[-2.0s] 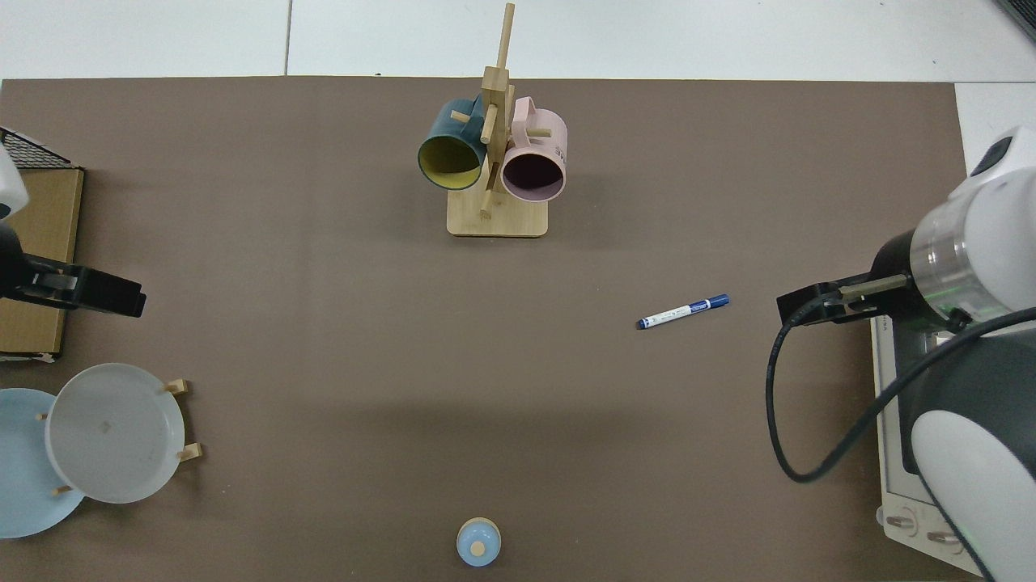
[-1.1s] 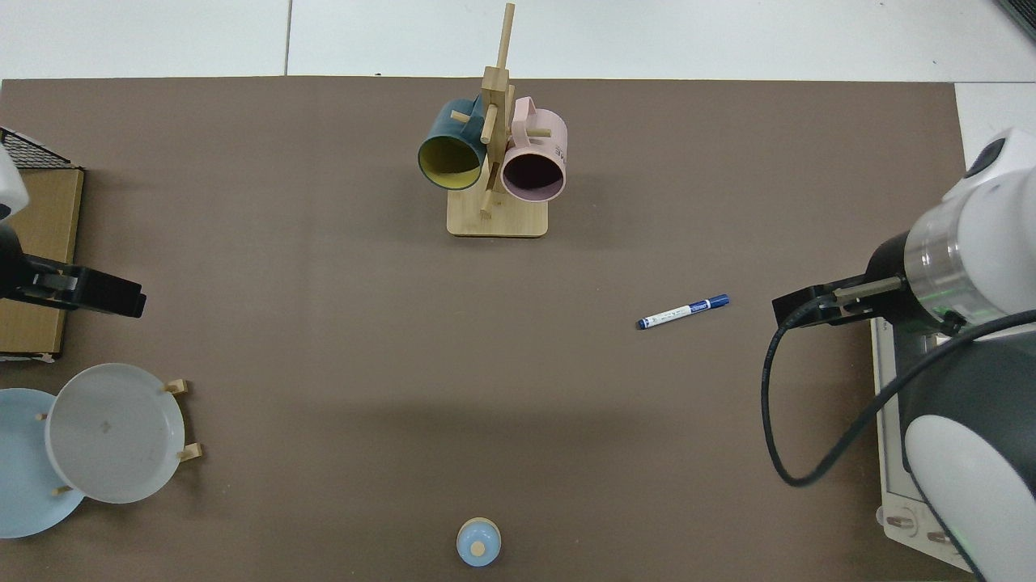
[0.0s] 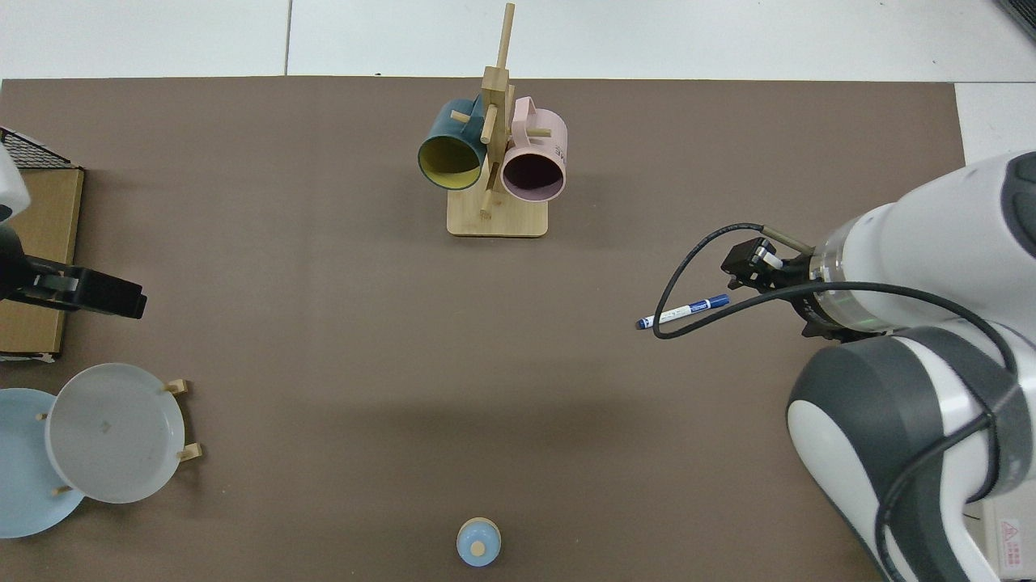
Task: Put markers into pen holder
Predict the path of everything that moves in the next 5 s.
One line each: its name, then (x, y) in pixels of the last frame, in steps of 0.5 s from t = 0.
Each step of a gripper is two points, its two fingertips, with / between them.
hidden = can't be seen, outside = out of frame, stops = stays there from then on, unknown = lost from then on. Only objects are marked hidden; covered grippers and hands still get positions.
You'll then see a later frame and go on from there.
blue and white marker: (683, 312) (683, 312) (683, 312) (683, 312) (683, 312) (688, 315) (695, 324) (674, 356) (533, 423) (475, 434) (441, 431)
robot's left gripper: (137, 308)/(44, 293) (137, 308)/(43, 294) (133, 313)/(38, 299) (134, 327)/(39, 313) (134, 328)/(40, 314) (134, 332)/(40, 319) (129, 341)/(48, 324) (151, 333)/(64, 313) (156, 352)/(76, 316) (198, 396)/(164, 324) (326, 437)/(304, 356)
robot's right gripper: (806, 327)/(737, 284) (742, 331)/(710, 272) (726, 342)/(705, 287) (710, 343)/(690, 290) (703, 339)/(687, 295) (699, 318)/(695, 309) (712, 323)/(708, 313) (683, 358)/(678, 345) (546, 430)/(542, 415) (494, 435)/(490, 421) (457, 434)/(453, 420)

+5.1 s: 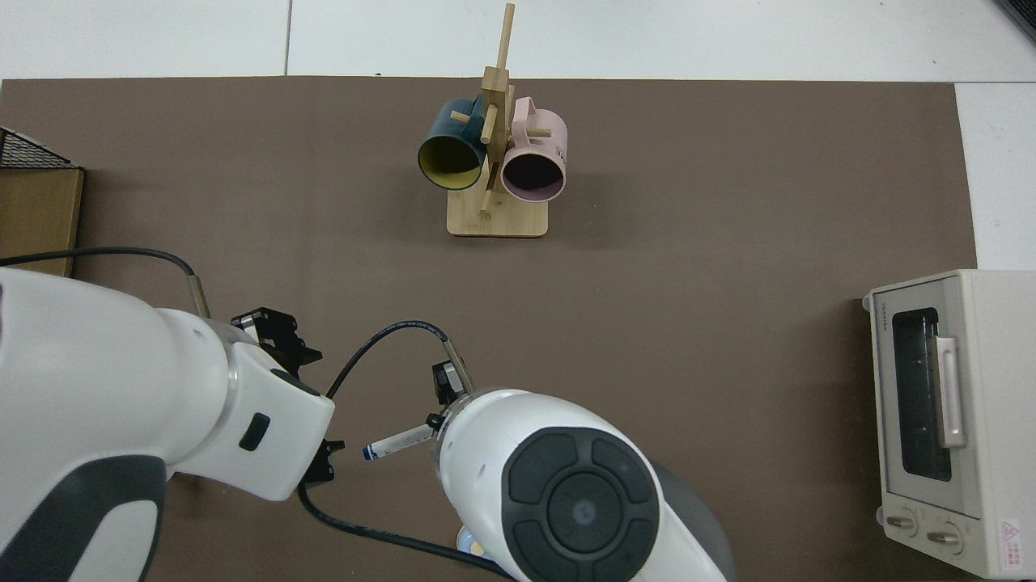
blue and white marker: (437, 430) (409, 425) (398, 422) (398, 421) (399, 419) (411, 410) (409, 398) (366, 378) (296, 356) (202, 334) (97, 307)
robot's left gripper: (333, 443)/(312, 361) (375, 459)/(359, 375) (404, 455)/(387, 378) (405, 432)/(397, 396) (406, 422)/(402, 407) (407, 421)/(402, 406) (400, 418)/(395, 404) (358, 399)/(353, 385) (274, 374)/(267, 360) (190, 363)/(181, 348) (52, 334)/(43, 317)
robot's right gripper: (455, 431)/(451, 417) (445, 420)/(441, 407) (444, 413)/(439, 399) (445, 411)/(440, 397) (446, 407)/(441, 393) (480, 391)/(469, 343) (629, 346)/(581, 280) (766, 301)/(693, 272) (824, 320)/(740, 308) (857, 331)/(770, 331) (877, 312)/(790, 307)

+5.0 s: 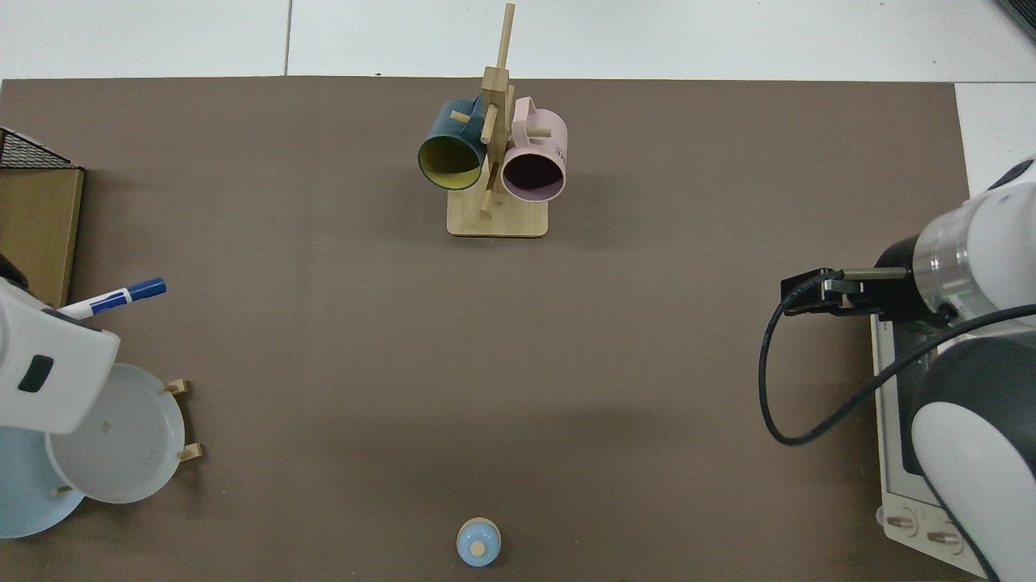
blue and white marker: (92, 306) (0, 276) hidden hidden hidden hidden hidden hidden hidden hidden hidden
robot's left gripper: (46, 333)/(38, 316) outside outside outside outside outside outside outside outside outside outside

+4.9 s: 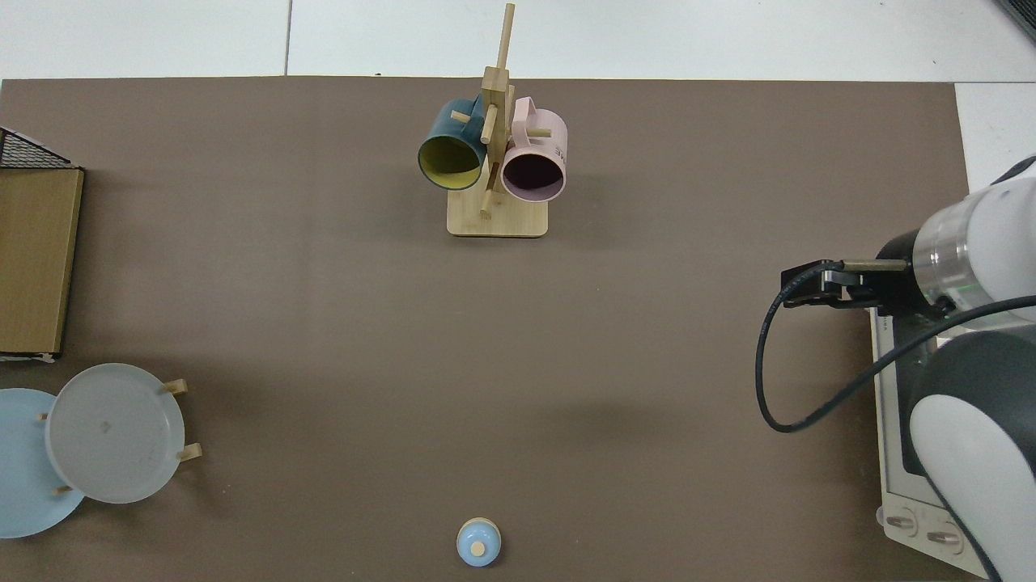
robot's left gripper: outside outside outside outside outside outside outside (16, 343)/outside (158, 325)/(72, 299) (146, 314)/(59, 290) (153, 309)/(62, 283)

